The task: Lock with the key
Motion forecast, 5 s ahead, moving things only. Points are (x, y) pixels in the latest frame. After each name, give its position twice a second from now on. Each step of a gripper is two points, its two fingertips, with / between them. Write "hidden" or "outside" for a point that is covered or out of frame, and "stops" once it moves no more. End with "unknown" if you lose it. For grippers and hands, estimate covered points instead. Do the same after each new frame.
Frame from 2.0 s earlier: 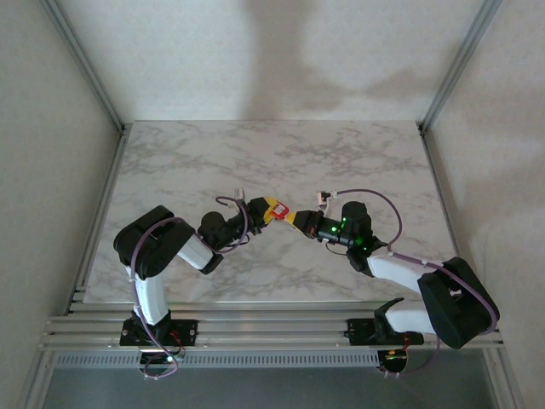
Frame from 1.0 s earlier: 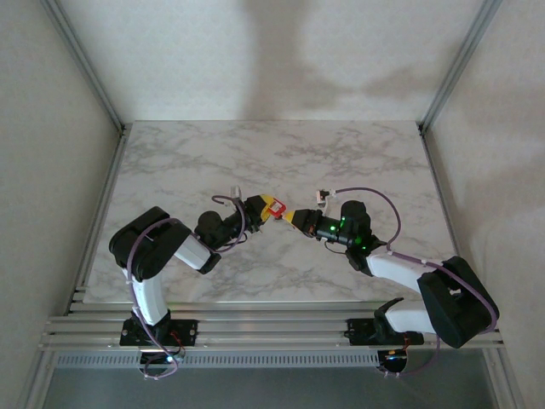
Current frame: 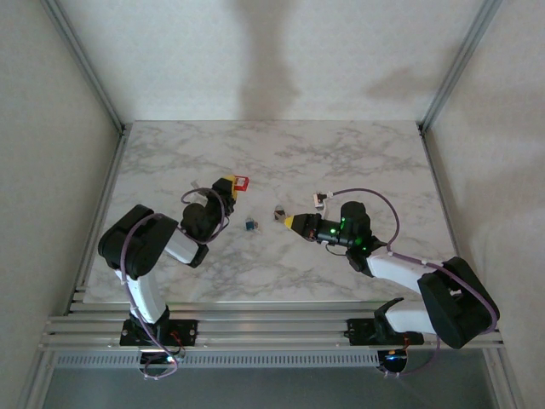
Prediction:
red padlock: (238, 183) (240, 189) (249, 204) (270, 228) (289, 239) stops
metal keys on ring: (283, 219) (284, 238) (285, 250) stops
robot's left gripper: (235, 181)/(233, 178) (234, 183)/(233, 180) (245, 195)/(247, 192) (265, 225)/(268, 223) (286, 237)/(289, 234) (290, 234)/(293, 230) (289, 235)/(293, 232) (289, 237)/(292, 234) (288, 238)/(293, 233) (285, 236)/(291, 230) (283, 232)/(290, 226)
robot's right gripper: (285, 222)/(286, 222) (289, 224)/(289, 224) (296, 232)/(297, 232) (308, 231)/(324, 234) (313, 233)/(335, 237) stops

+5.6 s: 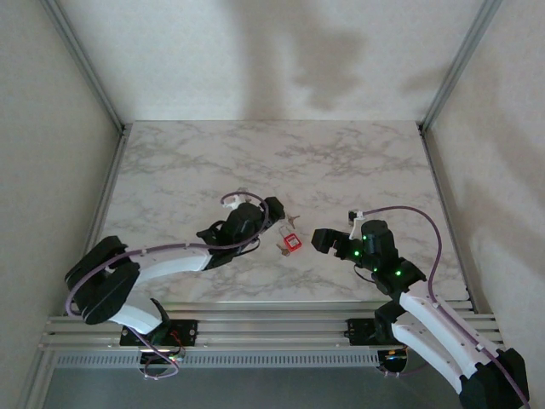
robot's left gripper: (264, 214)/(278, 202) (223, 189)/(247, 175) (194, 197)/(220, 181) (176, 200)/(204, 185) (155, 195)/(184, 178) (148, 197)/(175, 179) (149, 196)/(178, 181) (137, 203)/(165, 187) (128, 208)/(155, 192) (136, 200)/(164, 189) (139, 200)/(167, 190)
robot's right gripper: (314, 234)/(335, 239) (315, 233)/(335, 238) (340, 215)/(363, 228) (359, 194)/(390, 205) (368, 187)/(399, 195) (362, 195)/(392, 200) (355, 199)/(383, 200) stops

